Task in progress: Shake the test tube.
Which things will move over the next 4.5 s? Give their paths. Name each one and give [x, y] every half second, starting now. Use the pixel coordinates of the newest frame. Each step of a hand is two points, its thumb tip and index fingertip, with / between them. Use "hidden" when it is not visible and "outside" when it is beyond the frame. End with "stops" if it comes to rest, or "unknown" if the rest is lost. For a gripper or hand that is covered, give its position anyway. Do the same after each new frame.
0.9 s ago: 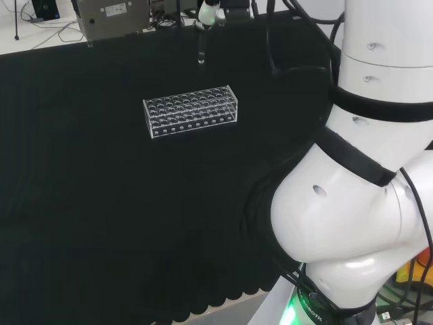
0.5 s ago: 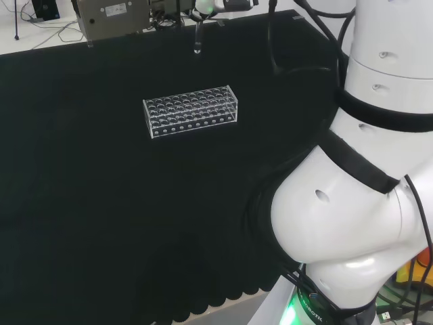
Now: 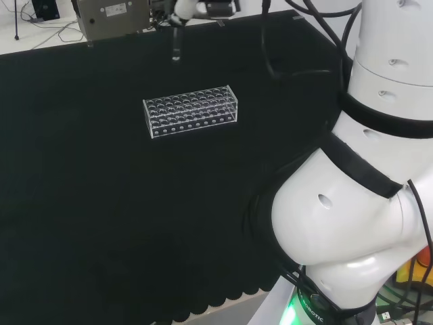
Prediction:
clear test tube: [177, 40] [155, 44] [186, 44] [234, 36] [241, 33] [215, 37] [174, 45] [177, 45] [210, 40] [236, 36]
robot hand: [175, 23]/[180, 18] [153, 27]/[157, 22] [185, 27]/[189, 22] [230, 20]/[235, 15] [237, 17]/[242, 12] [212, 20]/[217, 16] [173, 27]/[177, 22] [175, 27]/[180, 23] [206, 23]/[211, 19] [231, 20]/[236, 16]

